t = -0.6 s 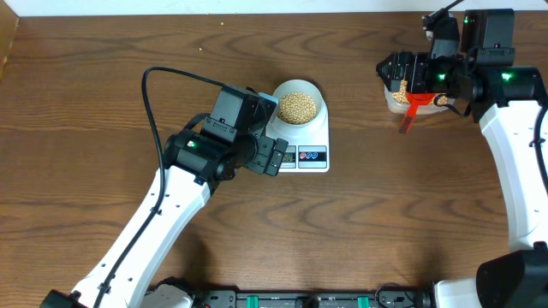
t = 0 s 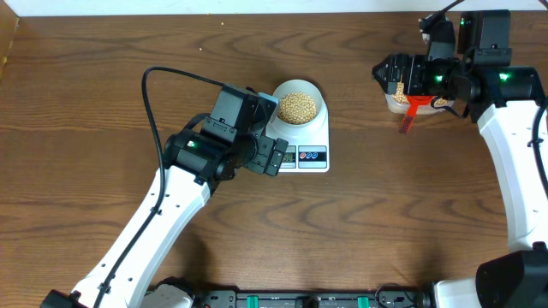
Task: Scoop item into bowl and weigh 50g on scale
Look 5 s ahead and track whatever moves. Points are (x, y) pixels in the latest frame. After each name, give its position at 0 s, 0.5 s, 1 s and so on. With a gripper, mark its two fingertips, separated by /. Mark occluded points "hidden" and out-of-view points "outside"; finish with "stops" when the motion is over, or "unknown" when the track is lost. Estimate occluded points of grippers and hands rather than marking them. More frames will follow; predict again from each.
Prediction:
robot's right gripper: (374, 72)/(412, 73) (355, 96)/(394, 84) (358, 120)/(398, 104) (359, 127)/(399, 112) (365, 123)/(407, 107) (385, 140)/(432, 114) (400, 166)/(452, 145) (392, 179)/(440, 162) stops

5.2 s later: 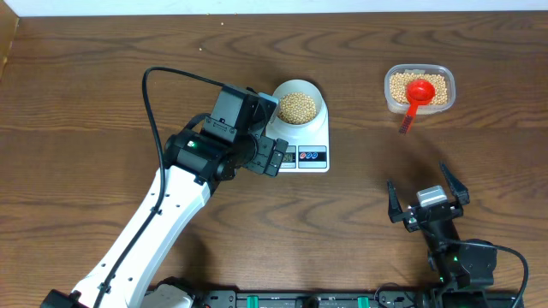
robot's left gripper: (243, 135)/(281, 152) (207, 115)/(251, 129) (148, 131)/(200, 137) (142, 161)/(190, 160) (147, 172)/(192, 169) (151, 175)/(194, 172) stops

